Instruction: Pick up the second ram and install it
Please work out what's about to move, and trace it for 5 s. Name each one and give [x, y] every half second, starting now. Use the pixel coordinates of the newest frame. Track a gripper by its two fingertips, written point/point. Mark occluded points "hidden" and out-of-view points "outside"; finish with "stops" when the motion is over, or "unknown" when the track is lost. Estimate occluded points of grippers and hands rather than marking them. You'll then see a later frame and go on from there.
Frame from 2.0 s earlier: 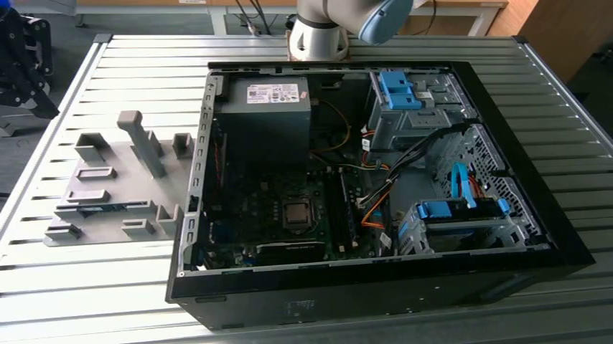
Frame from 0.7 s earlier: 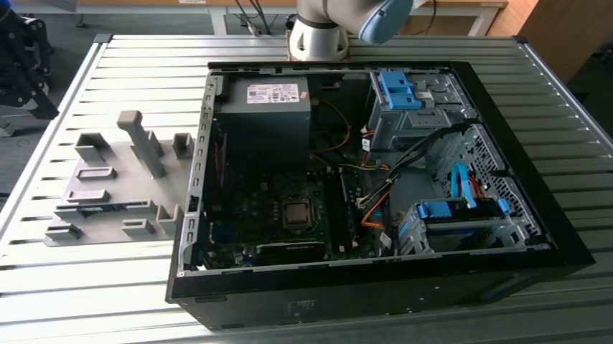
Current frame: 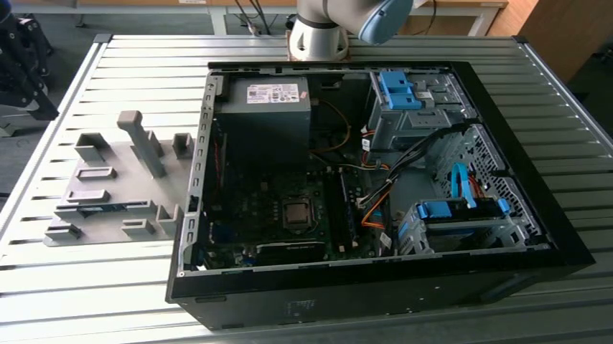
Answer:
gripper: [49, 115]/[49, 116] [48, 117]/[48, 118] [51, 121]/[51, 122] [54, 118]/[49, 126] [56, 114]/[48, 130] [57, 116]/[48, 132] [57, 116]/[49, 133] stops

